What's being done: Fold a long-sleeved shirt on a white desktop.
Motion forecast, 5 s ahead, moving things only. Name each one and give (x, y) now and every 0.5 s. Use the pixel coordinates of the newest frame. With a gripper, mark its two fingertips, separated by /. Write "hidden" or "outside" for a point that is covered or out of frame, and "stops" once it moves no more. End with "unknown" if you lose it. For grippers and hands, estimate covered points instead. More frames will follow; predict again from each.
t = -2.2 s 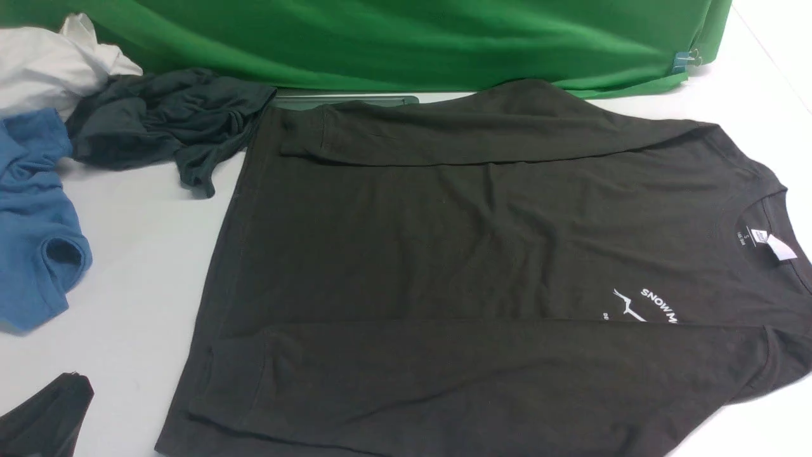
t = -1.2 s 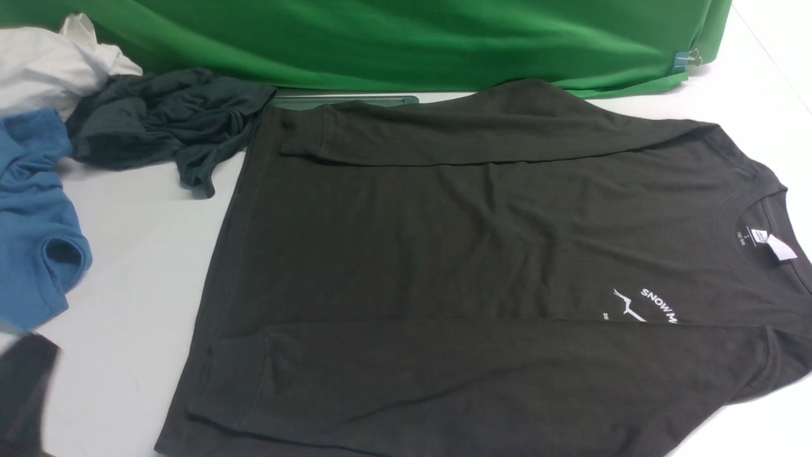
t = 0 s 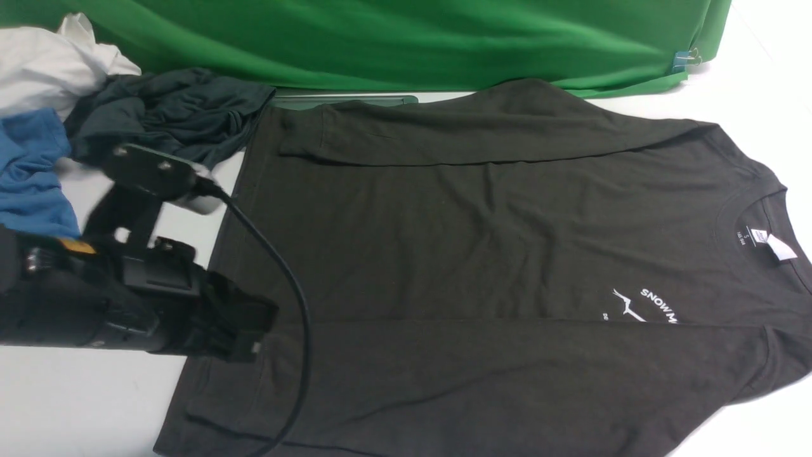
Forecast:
robot's left gripper: (263, 312)/(265, 313) (269, 338)/(270, 339) (310, 361)/(311, 363) (230, 330)/(237, 335) (219, 319)/(240, 341) (226, 338)/(241, 356) (233, 345)/(235, 347) (230, 335)/(231, 337) (238, 326)/(240, 328) (220, 290)/(222, 293) (220, 286)/(223, 288)
robot's right gripper: outside outside outside (811, 323)/outside (791, 295)/outside (790, 290)/outside (788, 290)/(811, 266) (775, 311)/(798, 290) (668, 359)/(701, 324) (637, 344)/(656, 299) (599, 341)/(606, 307)

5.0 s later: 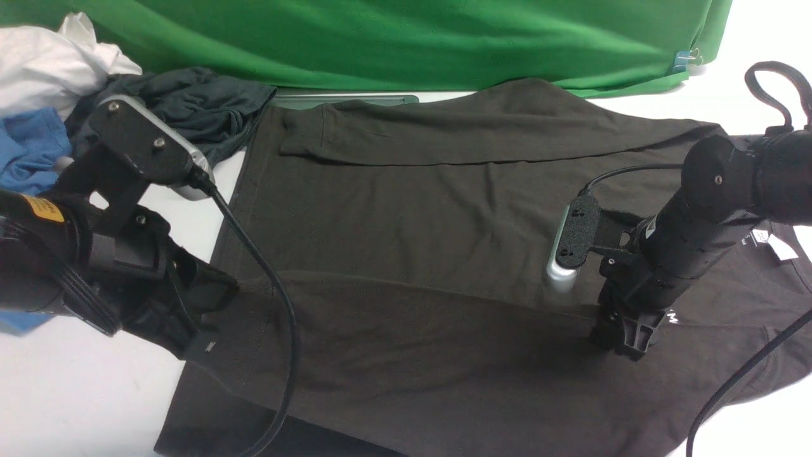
robot's left gripper: (220, 286)/(223, 288) (223, 284)/(226, 287) (223, 281)/(226, 284) (222, 280)/(225, 283) (221, 279)/(223, 281) (214, 273)/(216, 276) (214, 270)/(216, 273) (230, 252)/(233, 254) (246, 206)/(249, 207) (259, 202)/(261, 204) (248, 202)/(269, 220)
robot's right gripper: (599, 341)/(606, 307) (585, 337)/(587, 326) (605, 304)/(606, 302) (602, 306)/(606, 297) (573, 323)/(582, 295) (561, 319)/(568, 277) (567, 323)/(567, 321) (568, 301)/(569, 300) (568, 283)/(568, 282) (567, 269)/(568, 267) (603, 247)/(630, 218)

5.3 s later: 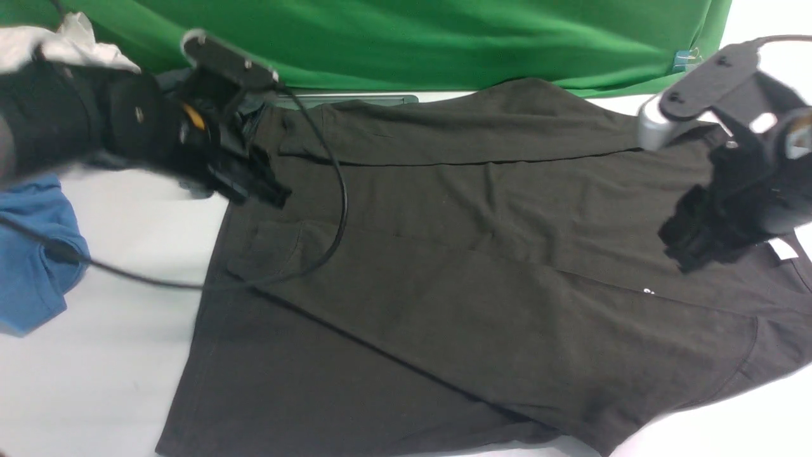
robot's left gripper: (248, 168)/(267, 181) (297, 137)/(303, 150) (314, 132)/(316, 161) (321, 129)/(321, 136) (303, 127)/(304, 131) (301, 108)/(302, 111) (301, 115)/(302, 119) (298, 98)/(300, 101) (299, 100)/(301, 104) (290, 97)/(291, 101) (284, 210)/(284, 213)
robot's right gripper: (668, 236)/(691, 218) (758, 178)/(779, 153) (779, 197)/(801, 170) (777, 196)/(802, 173) (670, 173)/(697, 150) (586, 187)/(617, 142) (538, 181)/(563, 139) (545, 207)/(570, 167) (533, 186)/(556, 149) (547, 173)/(548, 171) (565, 203)/(567, 199)

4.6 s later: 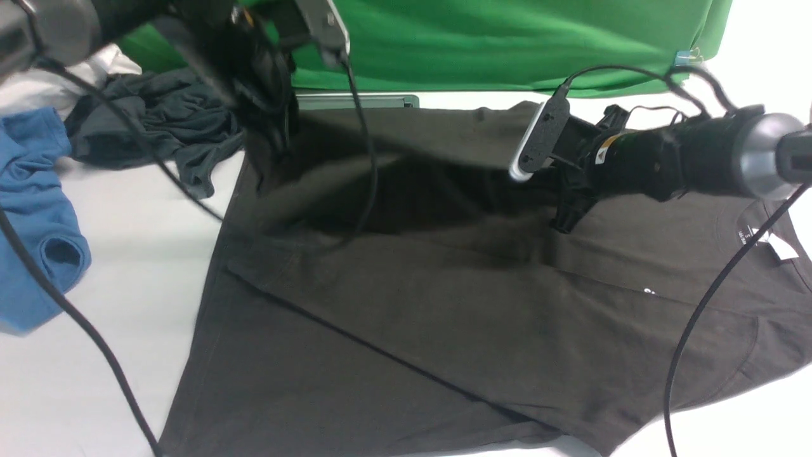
dark gray long-sleeved shirt: (472, 278) (472, 279) (472, 281) (472, 282) (472, 282) (472, 282) (473, 286) (473, 290) (473, 292) (480, 279) (492, 253)
robot's left gripper: (288, 124)/(290, 127) (283, 224)/(284, 229) (287, 248)/(301, 287) (217, 411)/(215, 437) (193, 433)/outside (194, 420)/(193, 426) (186, 417)/(187, 422) (186, 426)/(187, 431) (185, 422)/(186, 427) (179, 394)/(181, 398) (220, 244)/(224, 247)
robot's right gripper: (553, 176)/(553, 175) (565, 213)/(570, 199) (596, 177)/(617, 144) (685, 212)/(696, 202) (750, 225)/(766, 211) (749, 220)/(766, 207) (712, 259)/(741, 236) (723, 446)/(720, 374) (689, 417)/(685, 376) (758, 403)/(758, 399) (701, 248)/(703, 246)

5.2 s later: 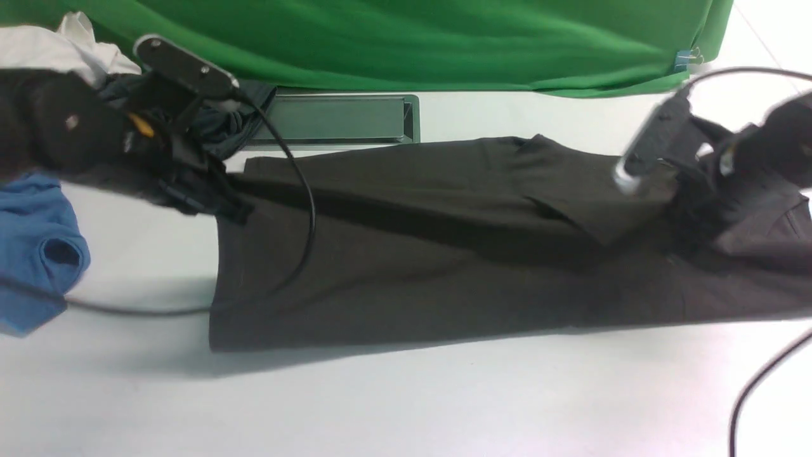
dark gray long-sleeved shirt: (497, 242) (497, 216) (500, 214) (502, 213) (502, 213) (501, 211) (500, 208) (499, 206) (462, 218) (447, 222) (445, 222)
robot's left gripper: (219, 187)/(222, 190) (241, 139)/(244, 141) (260, 132)/(262, 134) (237, 118)/(260, 132) (317, 187)/(319, 187) (339, 253)/(340, 254) (328, 232)/(329, 233) (301, 260)/(302, 261) (255, 273)/(256, 273) (215, 254)/(216, 255) (224, 257)/(226, 258)
robot's right gripper: (677, 219)/(678, 216) (636, 129)/(638, 127) (616, 147)/(629, 136) (633, 124)/(659, 113) (566, 195)/(567, 194) (537, 149)/(538, 149) (640, 60)/(653, 57) (763, 151)/(800, 150) (739, 229)/(769, 232) (740, 190)/(778, 193) (677, 209)/(714, 205)

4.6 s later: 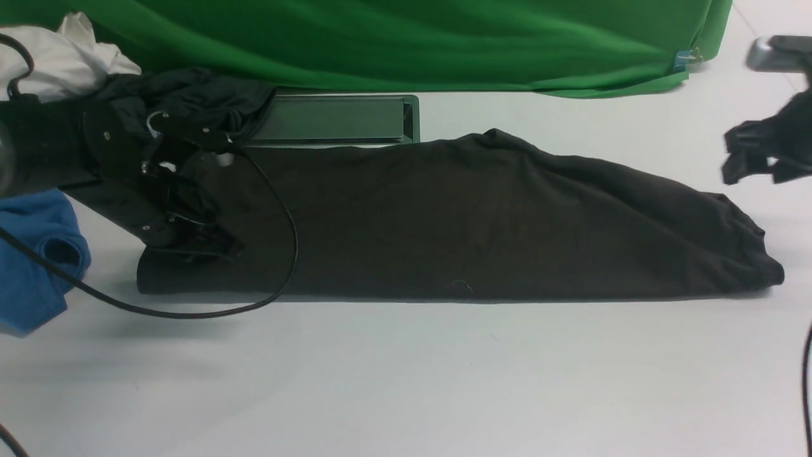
dark gray long-sleeved shirt: (445, 222) (445, 222) (449, 221) (451, 220) (449, 221) (449, 221) (503, 232) (510, 233) (462, 224) (435, 225) (427, 232)
robot's left gripper: (213, 250)/(214, 251) (225, 260)/(227, 261) (226, 260)/(227, 261) (226, 259)/(227, 260) (312, 168)/(313, 170) (293, 128)/(295, 130) (222, 155)/(225, 157) (206, 156)/(208, 158) stops
robot's right gripper: (728, 177)/(770, 178) (679, 210)/(711, 206) (701, 190)/(704, 189) (702, 174)/(728, 169) (717, 212)/(773, 219) (705, 226)/(733, 228) (809, 212)/outside (730, 84)/(739, 85) (496, 36)/(504, 38) (359, 70)/(367, 71) (312, 95)/(337, 99)

